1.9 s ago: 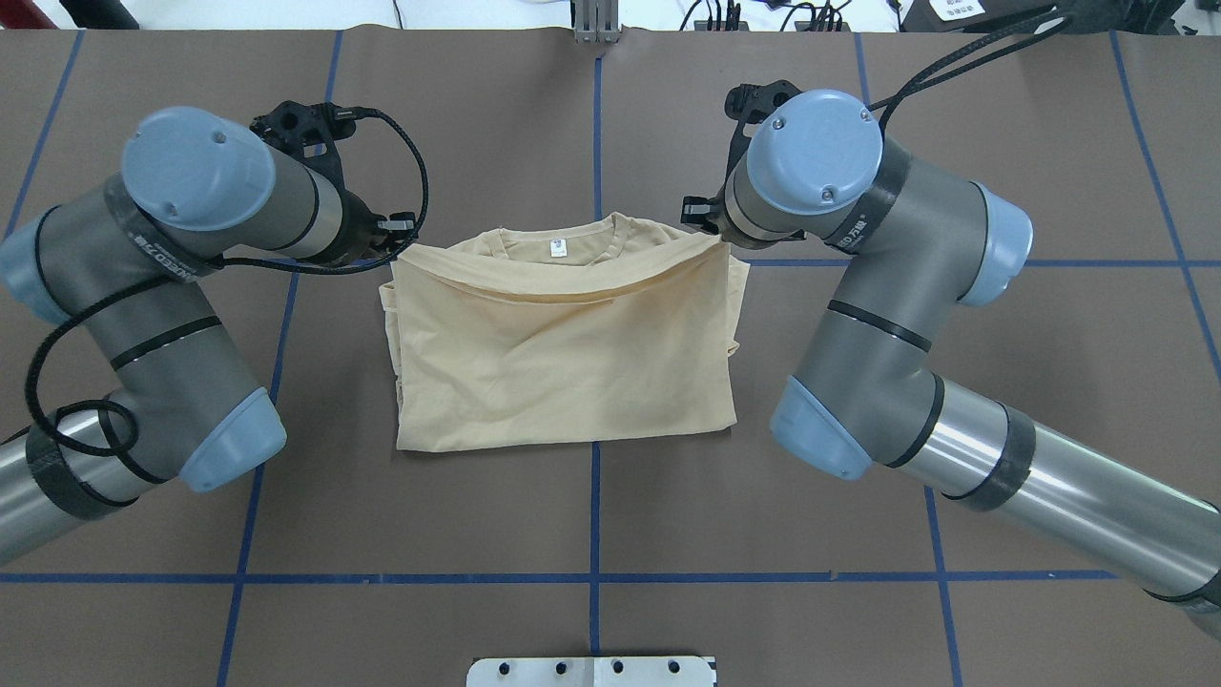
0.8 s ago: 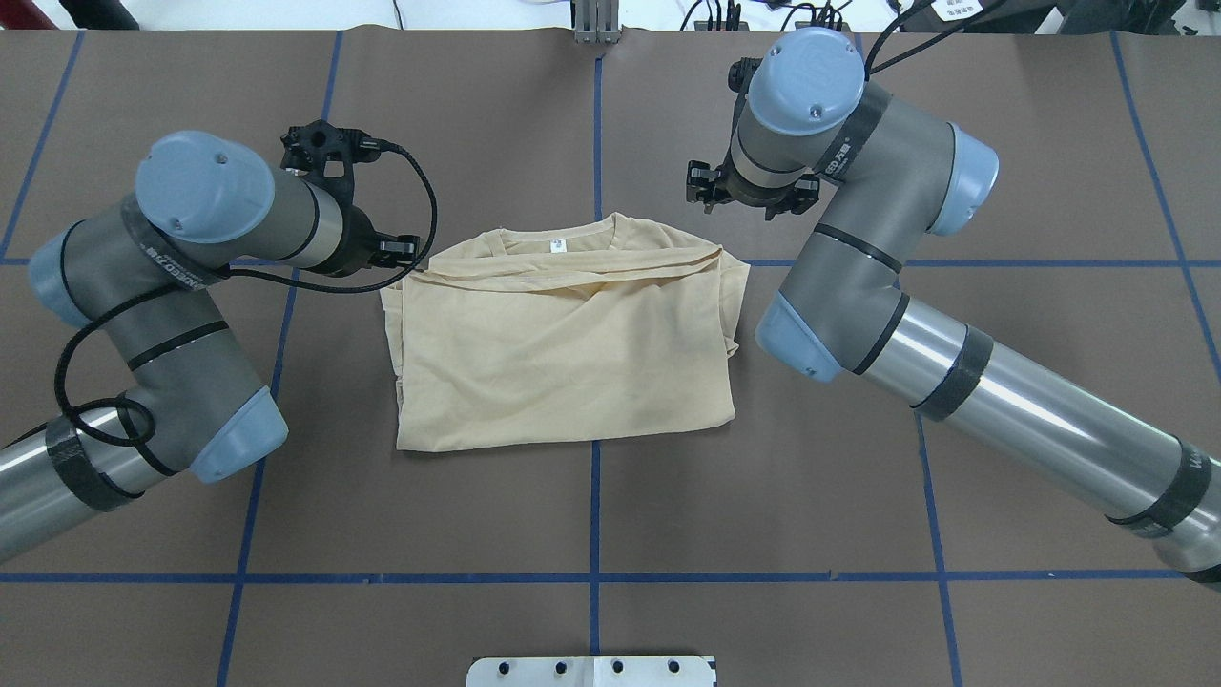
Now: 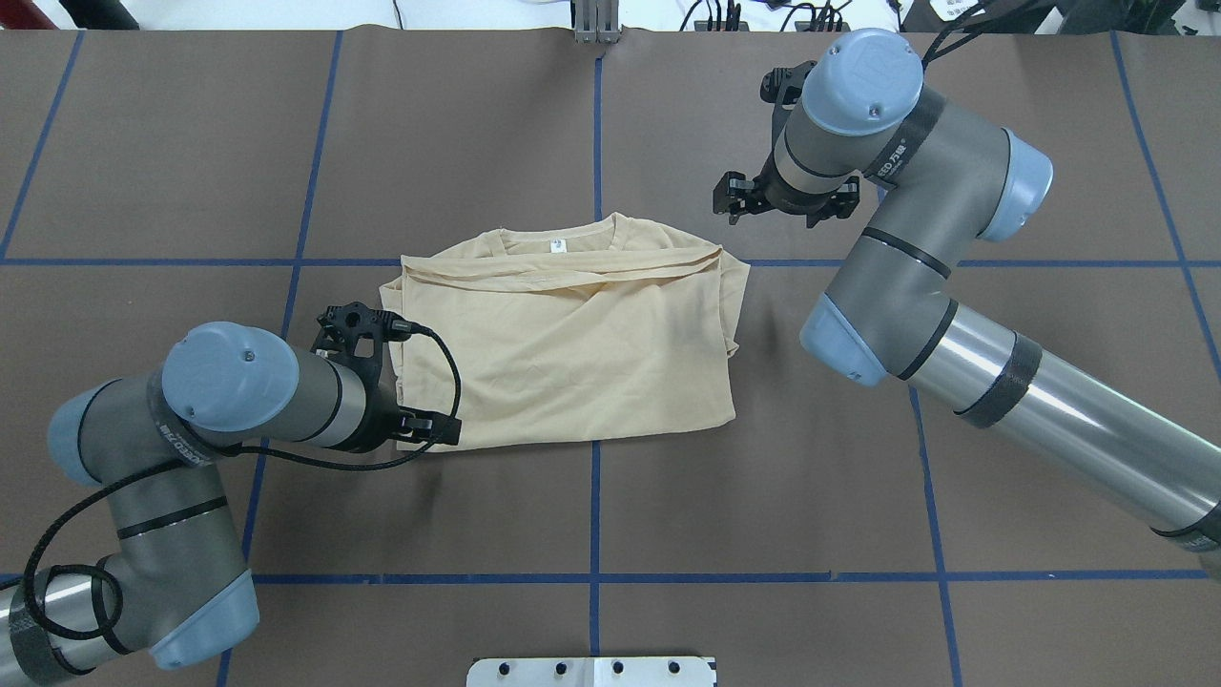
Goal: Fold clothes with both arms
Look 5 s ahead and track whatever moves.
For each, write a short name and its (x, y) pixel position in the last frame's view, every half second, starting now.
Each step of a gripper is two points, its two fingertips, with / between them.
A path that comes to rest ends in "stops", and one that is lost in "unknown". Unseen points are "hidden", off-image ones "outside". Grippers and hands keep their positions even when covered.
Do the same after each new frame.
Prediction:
cream T-shirt: (565, 336) (565, 336) (562, 333) (560, 330) (557, 327) (535, 318) (487, 287) (464, 252) stops
robot's left gripper: (386, 424)/(450, 433) (394, 437)/(451, 445) (399, 438)/(447, 445) (423, 437)/(424, 437) (393, 390)/(393, 390) (334, 285)/(335, 285) (354, 161)/(354, 161) (349, 100)/(356, 103) (293, 97)/(351, 122) stops
robot's right gripper: (734, 218)/(805, 221) (733, 217)/(804, 220) (733, 217)/(803, 220) (731, 218)/(802, 220) (729, 219)/(800, 222) (728, 218)/(799, 221) (727, 219)/(798, 222) (719, 222)/(790, 225) (648, 236)/(718, 247) (573, 248)/(632, 262) (571, 266)/(607, 272)

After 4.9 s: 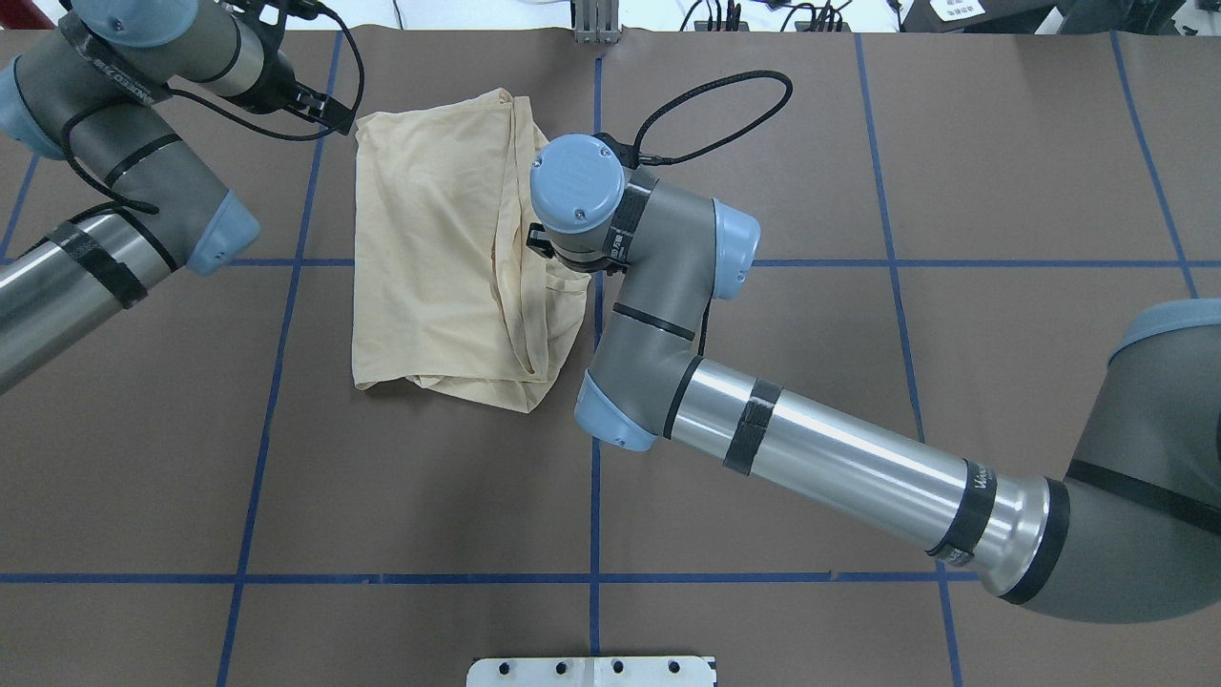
cream T-shirt: (464, 252) (464, 252) (464, 252) (464, 252) (464, 252) (506, 279) (544, 308) (553, 315) stops
robot's right gripper: (572, 260)/(610, 268) (569, 277)/(602, 283) (568, 285)/(599, 290) (578, 289)/(582, 290) (583, 290)/(584, 290) (657, 337)/(658, 338) (676, 371)/(688, 372) (604, 331)/(670, 338) (568, 333)/(634, 340) (591, 344)/(628, 346) (640, 352)/(640, 352)

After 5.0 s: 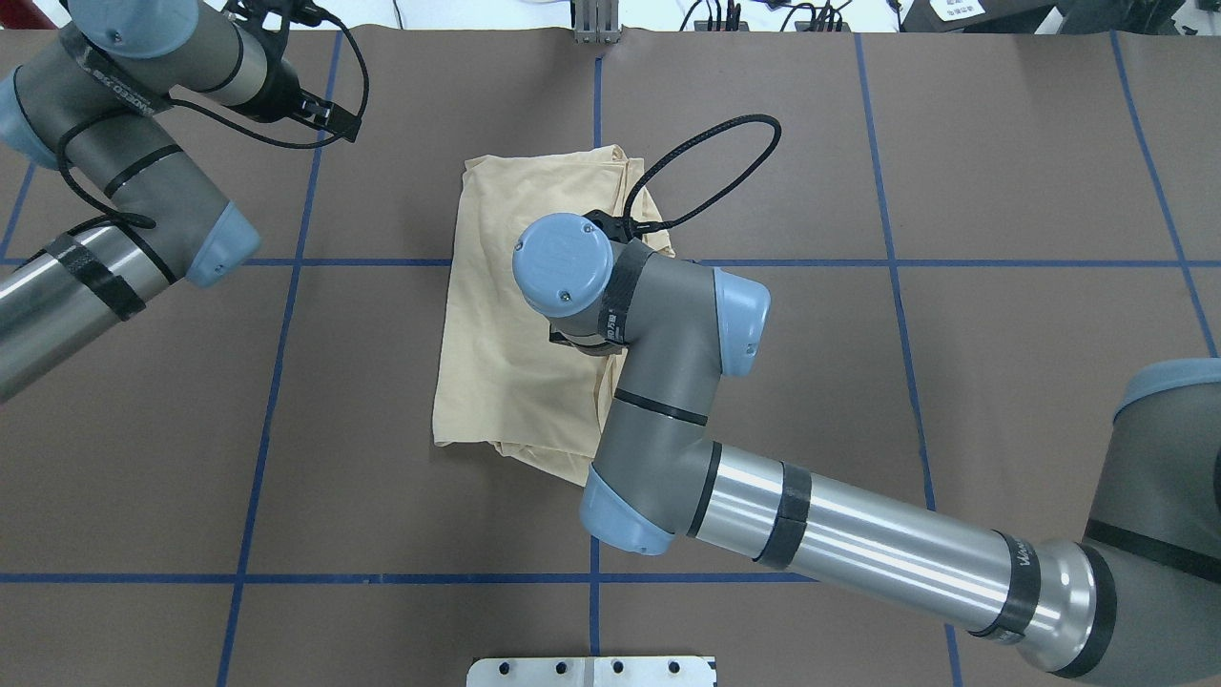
robot's left gripper: (292, 109)/(353, 134) (291, 110)/(352, 135) (293, 116)/(354, 139) (330, 222)/(391, 237) (401, 357)/(465, 357) (417, 408)/(479, 403) (436, 424)/(477, 420) (438, 430)/(479, 426) (442, 435)/(478, 431) (459, 435)/(460, 435) (454, 439)/(455, 439)
robot's right gripper: (642, 353)/(642, 353) (687, 357)/(716, 353) (640, 347)/(710, 344) (659, 355)/(733, 357) (700, 362)/(775, 364) (707, 364)/(781, 365) (707, 364)/(780, 366) (706, 365)/(779, 367) (705, 366)/(778, 367) (704, 366)/(778, 367) (692, 372)/(765, 376)

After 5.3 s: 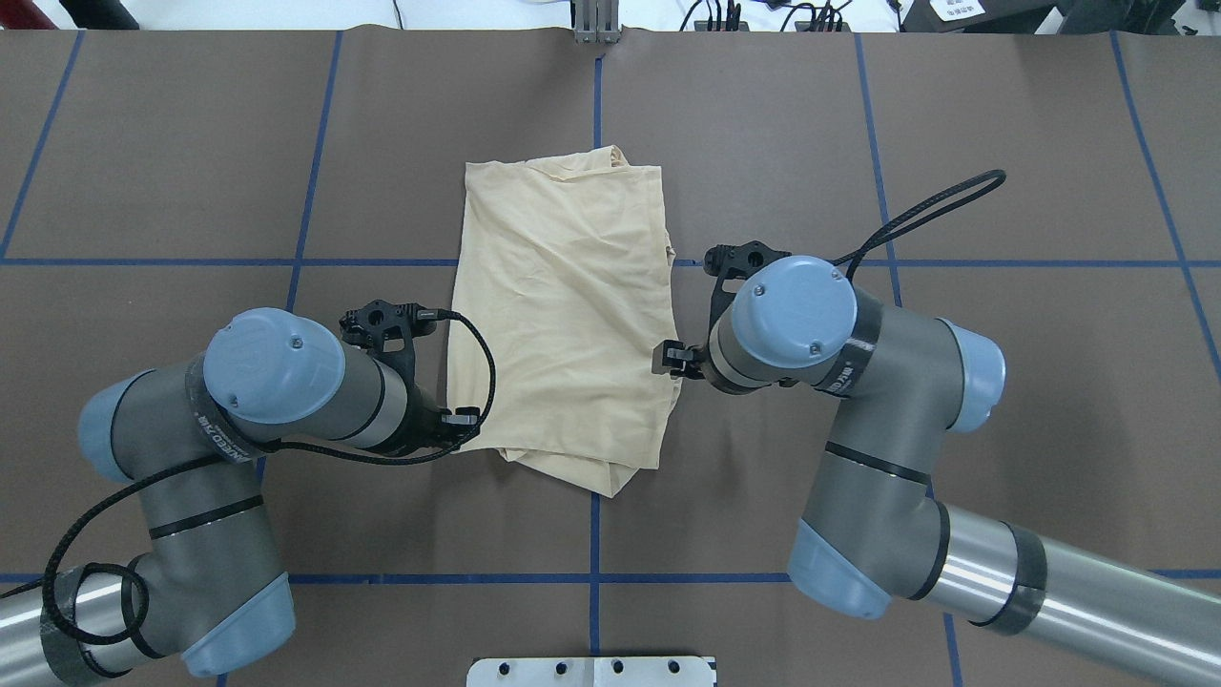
cream T-shirt: (563, 319) (563, 319) (563, 319) (563, 319) (563, 319) (563, 319) (563, 319) (564, 327) (569, 360) (581, 417) (589, 443)
robot's left gripper: (455, 440)/(455, 439) (455, 440)/(456, 440) (455, 440)/(456, 440) (455, 440)/(456, 440) (455, 440)/(456, 440) (456, 440)/(457, 439) (456, 439)/(457, 439) (459, 439)/(460, 439) (467, 464)/(468, 464) (471, 567)/(472, 567) (466, 525)/(468, 525)
robot's right gripper: (662, 371)/(734, 380) (637, 371)/(702, 387) (642, 374)/(689, 385) (644, 371)/(686, 380) (649, 375)/(678, 381) (651, 377)/(674, 381) (656, 378)/(659, 379) (656, 379)/(658, 380) (671, 409)/(673, 409) (688, 490)/(690, 490) (705, 454)/(706, 454)

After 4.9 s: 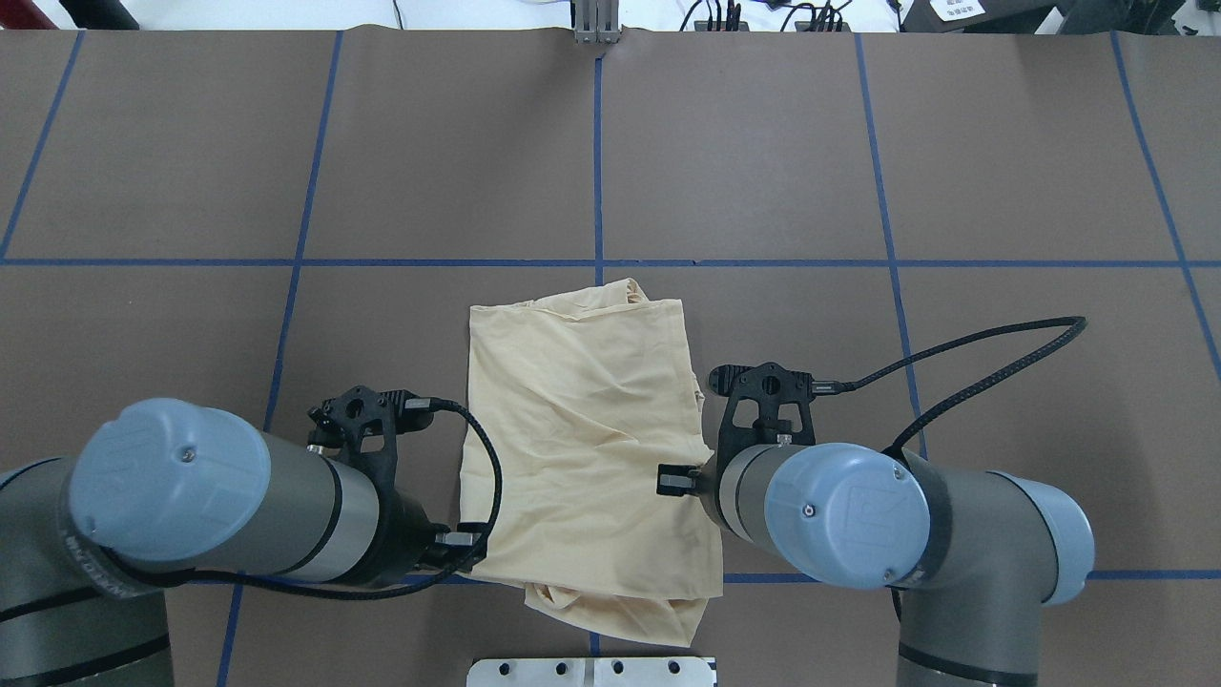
cream T-shirt: (589, 460) (588, 397) (587, 367) (585, 355) (582, 348) stops
robot's left gripper: (467, 555)/(468, 555) (476, 432)/(477, 432) (482, 351)/(483, 351) (474, 321)/(475, 321) (455, 306)/(461, 306) (382, 266)/(450, 280) (340, 239)/(407, 263) stops
robot's right gripper: (699, 476)/(701, 476) (695, 387)/(697, 387) (687, 331)/(689, 331) (671, 298)/(673, 299) (653, 265)/(675, 268) (597, 238)/(669, 253) (564, 355)/(637, 368) (586, 377)/(617, 381) (594, 327)/(617, 329) (606, 245)/(623, 246) (598, 212)/(620, 213)

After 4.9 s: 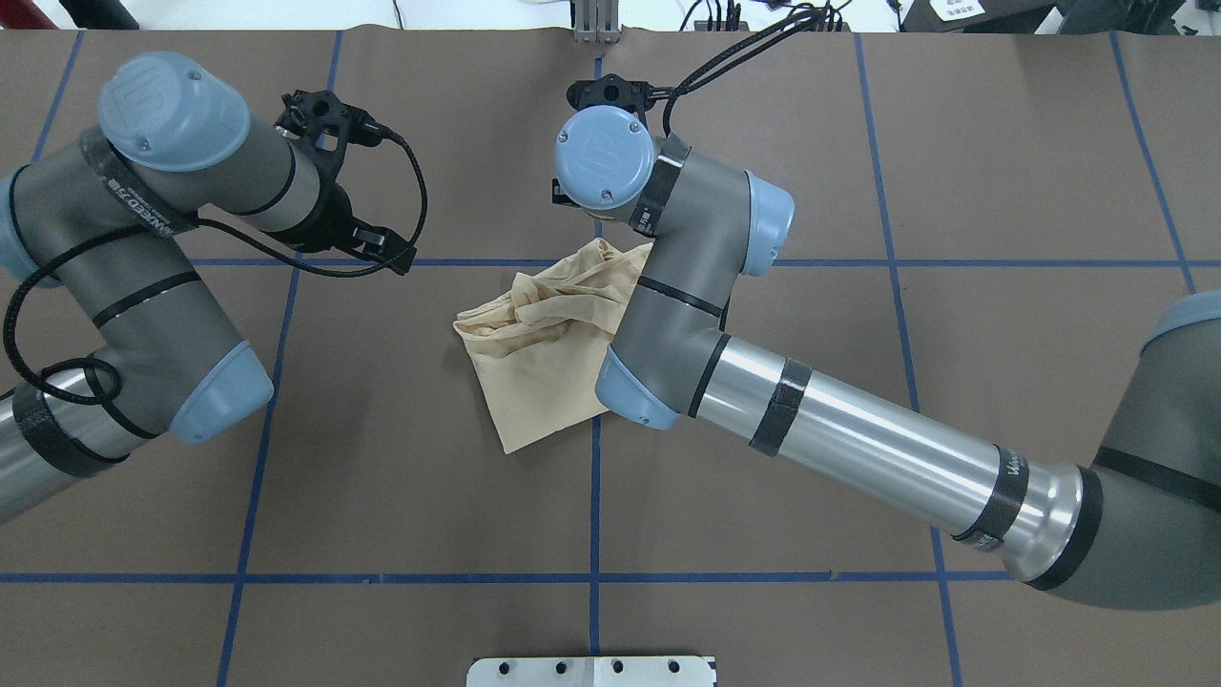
robot's left gripper: (335, 241)/(403, 265) (334, 243)/(402, 267) (331, 245)/(399, 269) (331, 245)/(398, 269) (331, 245)/(398, 269) (331, 245)/(399, 269) (323, 241)/(391, 265) (225, 216)/(300, 248) outside/(60, 200) outside outside
robot's right gripper: (605, 203)/(626, 203) (581, 287)/(619, 289) (604, 341)/(635, 340) (622, 329)/(638, 327) (648, 261)/(649, 261) (622, 213)/(637, 210) (591, 198)/(658, 190) (686, 181)/(761, 174) (922, 163)/(1001, 145) outside outside

